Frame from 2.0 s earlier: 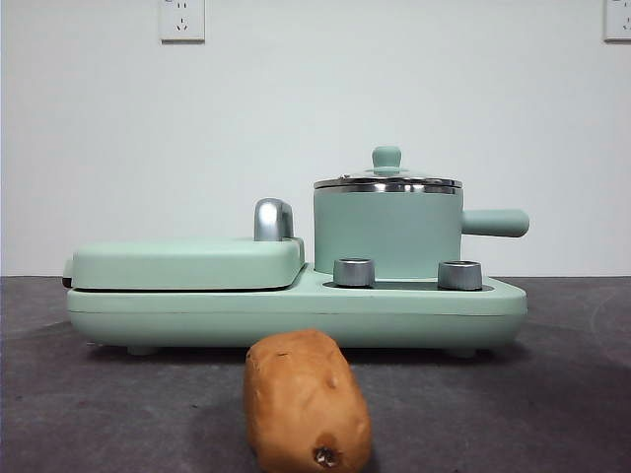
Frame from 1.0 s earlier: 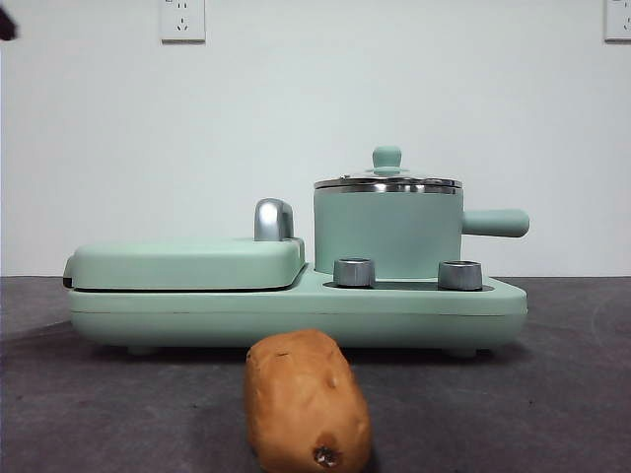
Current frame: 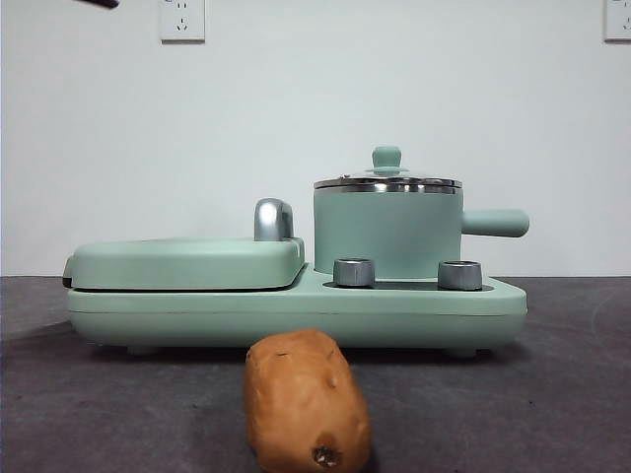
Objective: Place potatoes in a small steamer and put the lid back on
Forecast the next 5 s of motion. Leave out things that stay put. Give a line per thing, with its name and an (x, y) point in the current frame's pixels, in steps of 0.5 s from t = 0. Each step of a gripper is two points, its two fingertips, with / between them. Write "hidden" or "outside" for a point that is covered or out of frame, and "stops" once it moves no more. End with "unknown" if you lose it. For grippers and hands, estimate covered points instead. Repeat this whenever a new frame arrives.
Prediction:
glass lid with green knob: (387, 174) (387, 174) (387, 174) (387, 174) (387, 174) (387, 174) (387, 174) (388, 174) (388, 172) (384, 126) (347, 68)
left gripper: (117, 5)/(148, 0) (125, 17)/(160, 0) (196, 37)/(241, 0) (302, 94)/(365, 48) (346, 140)/(413, 116) (365, 158)/(431, 142) (366, 166)/(427, 155) (373, 166)/(411, 161) (376, 165)/(405, 161) (370, 112)/(400, 108) (332, 48)/(363, 44)

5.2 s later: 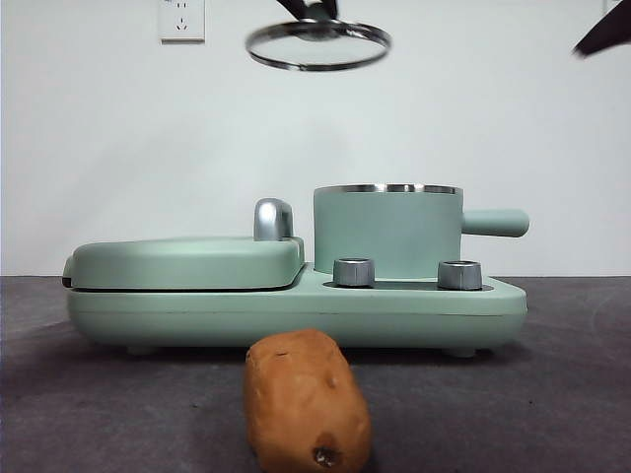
brown potato: (307, 403) (307, 403) (307, 403) (318, 403) (313, 202) (354, 131) (383, 167) hidden hidden hidden hidden
glass lid with green knob: (318, 42) (249, 45) (195, 47) (188, 47) (188, 47) (188, 47) (193, 46) (196, 46) (199, 47) (225, 44) (299, 53)
left gripper: (304, 22)/(334, 19) (235, 24)/(266, 23) (184, 27)/(214, 28) (178, 28)/(208, 30) (176, 27)/(207, 29) (177, 27)/(208, 28) (181, 26)/(212, 27) (183, 26)/(214, 27) (186, 25)/(218, 27) (212, 21)/(243, 22) (283, 28)/(315, 27)
right gripper: (508, 0)/(575, 52) (317, 94)/(426, 174) (228, 298)/(373, 332) (261, 457)/(379, 434) (275, 233)/(359, 214) (326, 150)/(389, 142) (362, 180)/(412, 178) (350, 180)/(404, 188) (340, 158)/(401, 174) outside outside

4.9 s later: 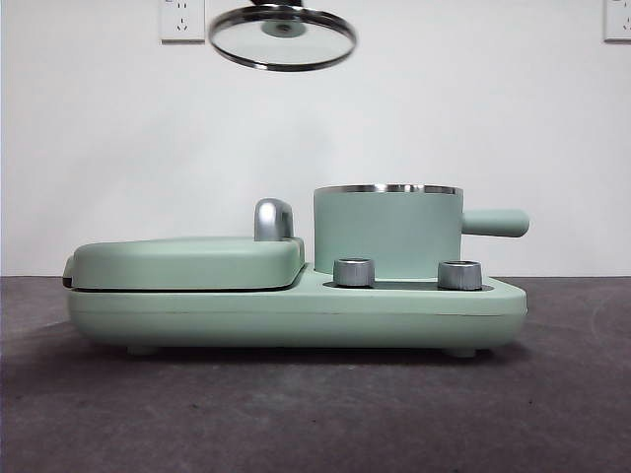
glass lid with green knob: (283, 35) (361, 120) (387, 148) (388, 166) (389, 172) stops
left gripper: (266, 10)/(299, 9) (347, 97)/(379, 96) (373, 128)/(406, 127) (374, 150)/(406, 150) (376, 162)/(406, 160) (376, 166)/(405, 163) (363, 106)/(410, 96) outside outside outside outside

